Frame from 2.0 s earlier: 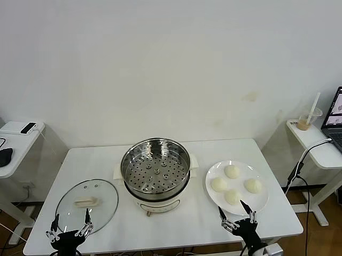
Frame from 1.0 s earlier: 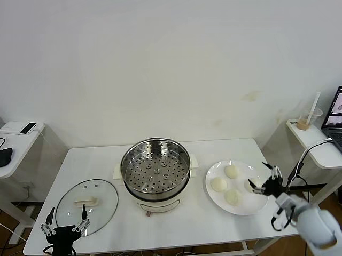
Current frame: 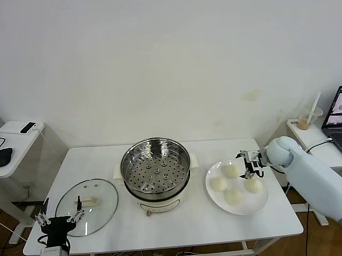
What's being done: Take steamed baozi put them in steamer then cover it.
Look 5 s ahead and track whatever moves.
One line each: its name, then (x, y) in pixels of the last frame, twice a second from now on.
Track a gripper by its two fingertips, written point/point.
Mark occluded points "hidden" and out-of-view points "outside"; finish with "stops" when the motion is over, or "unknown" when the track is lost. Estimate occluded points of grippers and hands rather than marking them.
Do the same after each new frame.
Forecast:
white baozi: (231, 171) (231, 171) (231, 171) (230, 170) (218, 156) (202, 137) (182, 136) (158, 147) (153, 153) stops
robot's left gripper: (47, 199)/(77, 196) (41, 198)/(71, 196) (38, 198)/(69, 196) (36, 197)/(67, 194) (39, 196)/(70, 194) (42, 199)/(72, 197) (44, 201)/(74, 199) (41, 201)/(70, 198) (38, 200)/(68, 197) (37, 198)/(67, 195) (37, 194)/(67, 192)
robot's right gripper: (238, 159)/(241, 177) (236, 162)/(240, 179) (232, 164)/(236, 179) (232, 166)/(235, 177) (234, 155)/(236, 167) (210, 128)/(213, 140) (166, 129)/(173, 142) (150, 143)/(160, 152) (148, 150)/(160, 156) (146, 149)/(163, 156) (162, 132)/(177, 146)

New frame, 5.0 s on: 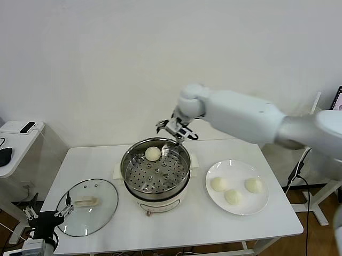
white baozi: (219, 184) (219, 184) (219, 184) (219, 184) (218, 184) (218, 183) (212, 167) (206, 147) (183, 146) (148, 158) (136, 166)
robot's left gripper: (37, 194)/(67, 192) (38, 191)/(68, 189) (35, 188)/(65, 187) (32, 188)/(62, 187) (29, 189)/(60, 187) (29, 188)/(60, 187) (29, 187)/(60, 186) (33, 186)/(63, 185) (32, 186)/(63, 185) (29, 185)/(60, 184) (28, 185)/(60, 183)
robot's right gripper: (162, 132)/(177, 146) (208, 138)/(217, 157) (224, 164)/(231, 183) (221, 175)/(227, 193) (218, 175)/(223, 193) (219, 177)/(222, 191) (222, 171)/(225, 183) (216, 142)/(219, 155) (172, 131)/(174, 146) (140, 150)/(142, 163) (138, 159)/(140, 172)

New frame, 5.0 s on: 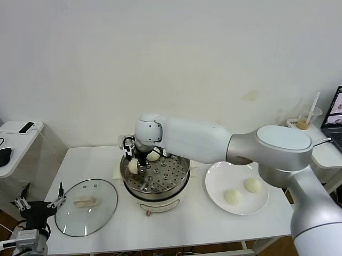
white baozi: (232, 196) (232, 196) (232, 196) (232, 196) (232, 196) (232, 196) (232, 196) (232, 196) (233, 195) (236, 188) (229, 156)
robot's left gripper: (28, 185)/(60, 183) (27, 184)/(59, 183) (28, 183)/(60, 182) (31, 183)/(63, 183) (34, 185)/(65, 185) (34, 186)/(64, 186) (31, 187)/(62, 186) (30, 187)/(61, 186) (30, 187)/(61, 186) (31, 186)/(62, 185) (35, 187)/(65, 186)
robot's right gripper: (138, 159)/(140, 172) (138, 159)/(141, 176) (149, 144)/(155, 163) (196, 141)/(203, 160) (237, 165)/(245, 185) (247, 184)/(254, 204) (238, 187)/(245, 206) (232, 187)/(238, 206) (232, 190)/(236, 203) (235, 184)/(239, 196) (232, 151)/(236, 165)

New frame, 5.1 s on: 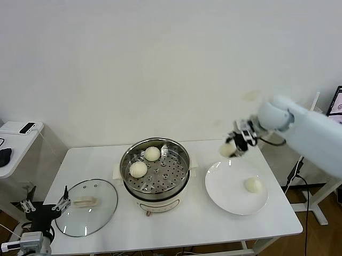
white baozi: (228, 150) (184, 146) (159, 166) (153, 180) (154, 183) stops
robot's left gripper: (34, 187)/(65, 186) (27, 189)/(59, 188) (22, 190)/(54, 188) (20, 190)/(52, 188) (18, 190)/(51, 188) (18, 189)/(50, 187) (20, 186)/(52, 184) (27, 183)/(58, 182) (30, 182)/(60, 182) (28, 184)/(59, 184) (27, 184)/(57, 184)
robot's right gripper: (226, 144)/(230, 157) (180, 135)/(186, 149) (152, 162)/(162, 173) (147, 177)/(160, 185) (148, 182)/(162, 188) (147, 175)/(167, 185) (155, 151)/(172, 166) (201, 142)/(211, 160) (249, 159)/(256, 178) (262, 176)/(269, 195) (257, 177)/(262, 195)

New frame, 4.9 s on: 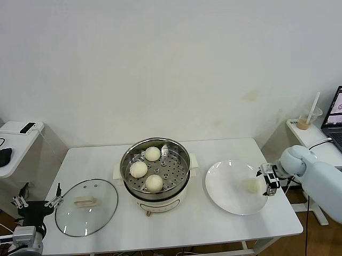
white baozi: (253, 185) (253, 185) (254, 185) (253, 173) (227, 145) (186, 142) (169, 155) (168, 164) (169, 165) stops
robot's right gripper: (259, 177)/(264, 195) (254, 177)/(258, 195) (256, 180)/(258, 192) (256, 171)/(258, 183) (230, 138)/(233, 151) (186, 133)/(188, 146) (170, 150)/(171, 162) (170, 158)/(171, 171) (172, 158)/(172, 170) (172, 149)/(173, 168) (174, 136)/(171, 156)

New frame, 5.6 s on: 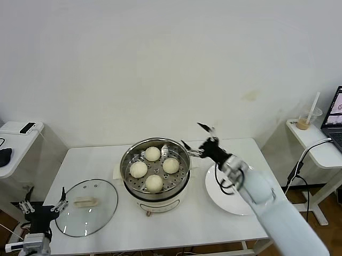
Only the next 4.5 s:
glass lid with cream handle: (87, 207) (87, 207) (87, 207) (87, 207) (87, 207) (87, 207) (86, 207) (84, 205) (78, 202) (72, 199)
robot's left gripper: (32, 188)/(62, 188) (38, 190)/(61, 199) (66, 195)/(74, 209) (78, 195)/(82, 209) (79, 193)/(81, 206) (80, 187)/(82, 200) (79, 181)/(83, 194) (80, 182)/(83, 190) (78, 185)/(78, 186) (60, 177)/(61, 179)
robot's right gripper: (200, 123)/(183, 139) (262, 147)/(239, 154) (292, 168)/(266, 170) (297, 180)/(271, 180) (294, 184)/(268, 184) (294, 187)/(267, 187) (290, 188)/(264, 189) (288, 188)/(261, 190) (286, 186)/(260, 187) (284, 184)/(258, 186)

